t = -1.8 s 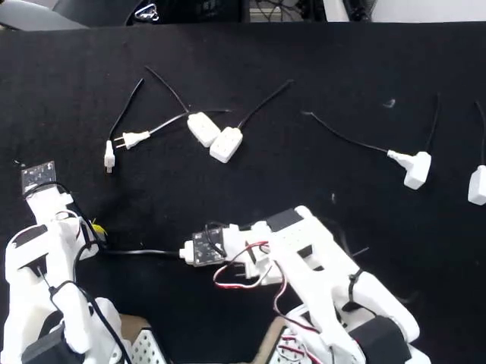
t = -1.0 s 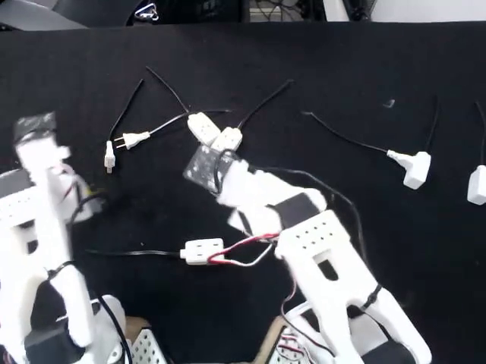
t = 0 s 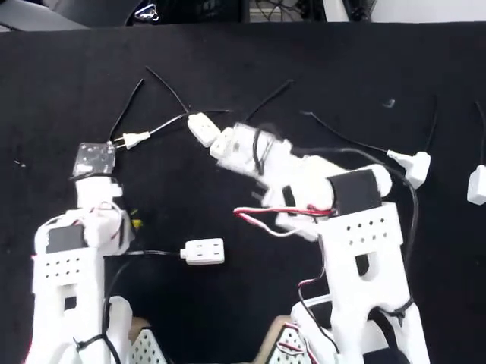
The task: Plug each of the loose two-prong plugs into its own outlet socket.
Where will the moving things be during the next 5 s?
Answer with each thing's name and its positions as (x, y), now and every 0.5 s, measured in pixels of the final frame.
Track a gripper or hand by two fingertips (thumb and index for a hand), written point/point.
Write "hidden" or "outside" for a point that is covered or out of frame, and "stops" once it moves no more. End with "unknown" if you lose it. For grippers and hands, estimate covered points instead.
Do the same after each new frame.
left gripper: (141, 224)/(131, 224) (128, 241)/(119, 243) (129, 242)/(121, 244) (129, 242)/(121, 244) (129, 242)/(121, 243) (129, 242)/(121, 243) (128, 239)/(120, 240) (128, 235)/(119, 236) (172, 199)/(149, 196) (229, 155)/(188, 146) (230, 154)/(193, 140)
right gripper: (260, 187)/(265, 177) (249, 240)/(254, 230) (251, 241)/(256, 231) (255, 241)/(260, 231) (240, 248)/(244, 238) (236, 249)/(240, 240) (234, 242)/(239, 232) (231, 232)/(237, 223) (228, 207)/(236, 198) (224, 179)/(235, 170) (224, 179)/(235, 170)

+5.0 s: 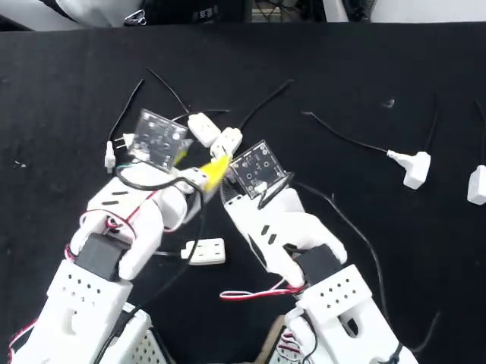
left gripper: (230, 154)/(193, 140) (221, 149)/(196, 149) (218, 142)/(191, 140) (223, 150)/(203, 149) (223, 155)/(211, 156) (221, 159)/(213, 161) (208, 158)/(198, 159) (176, 150)/(162, 150) (133, 210)/(123, 211) (129, 239)/(121, 241) (131, 243)/(122, 244)
right gripper: (224, 179)/(235, 170) (224, 180)/(235, 171) (223, 178)/(235, 169) (224, 179)/(236, 170) (225, 181)/(236, 171) (225, 181)/(235, 171) (225, 181)/(236, 171) (226, 181)/(236, 171) (208, 230)/(213, 219) (200, 246)/(199, 234) (196, 251)/(192, 241)

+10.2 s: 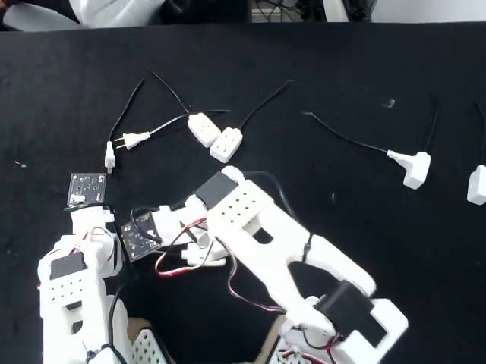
white outlet socket with black cord: (204, 254) (204, 257) (202, 257) (201, 258) (199, 261) (200, 256) hidden hidden hidden hidden (363, 161)
right gripper: (201, 257)/(197, 246) (201, 260)/(198, 249) (200, 259)/(198, 248) (198, 260)/(197, 249) (196, 262)/(196, 251) (197, 257)/(199, 246) (250, 204)/(255, 196) (393, 159)/(403, 157) (393, 132)/(407, 131) (354, 111)/(375, 111) (280, 125)/(299, 122)

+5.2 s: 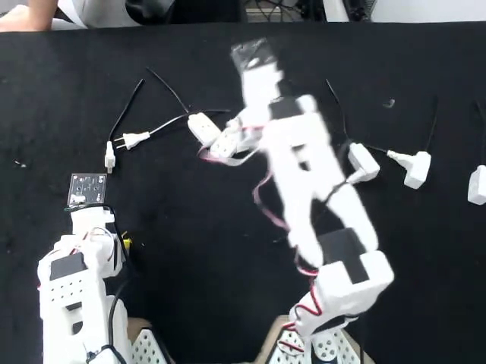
white outlet socket with black cord: (226, 144) hidden (226, 144) (226, 144) hidden hidden hidden (232, 136) stops
white outlet socket with black cord: (204, 129) (204, 129) (204, 129) (204, 129) hidden hidden hidden (204, 129) (204, 129) (203, 136) (185, 163)
left gripper: (131, 243)/(122, 244) (128, 237)/(120, 239) (101, 178)/(91, 180) (181, 149)/(171, 148) (248, 167)/(232, 160) (256, 156)/(232, 149) (232, 140)/(208, 133) (181, 108)/(165, 105) (176, 85)/(159, 86) (190, 105)/(172, 105) (185, 134)/(169, 128)
right gripper: (245, 137)/(262, 132) (232, 151)/(248, 149) (251, 152)/(265, 151) (329, 177)/(341, 178) (384, 168)/(394, 173) stops
human hand: outside outside outside outside outside outside outside outside (136, 341)/(145, 319) (165, 354)/(182, 346) outside

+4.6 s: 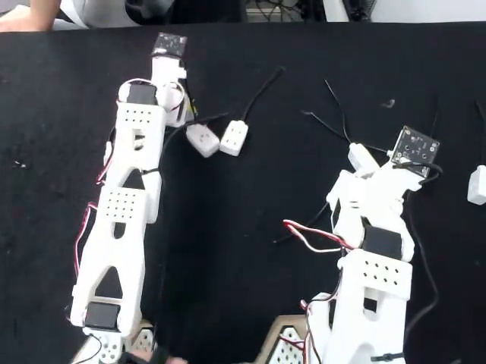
white outlet socket with black cord: (203, 140) (181, 169) (177, 168) (177, 168) (177, 168) (165, 180) (149, 195) (136, 217) (140, 253) (158, 228) (150, 231)
left gripper: (194, 113)/(175, 111) (183, 139)/(167, 132) (178, 118)/(159, 114) (182, 133)/(158, 137) (185, 148)/(157, 161) (177, 167)/(149, 174) (166, 186)/(140, 185) (153, 217)/(133, 205) (143, 267)/(141, 241) (175, 227)/(158, 213) (182, 209)/(158, 203)

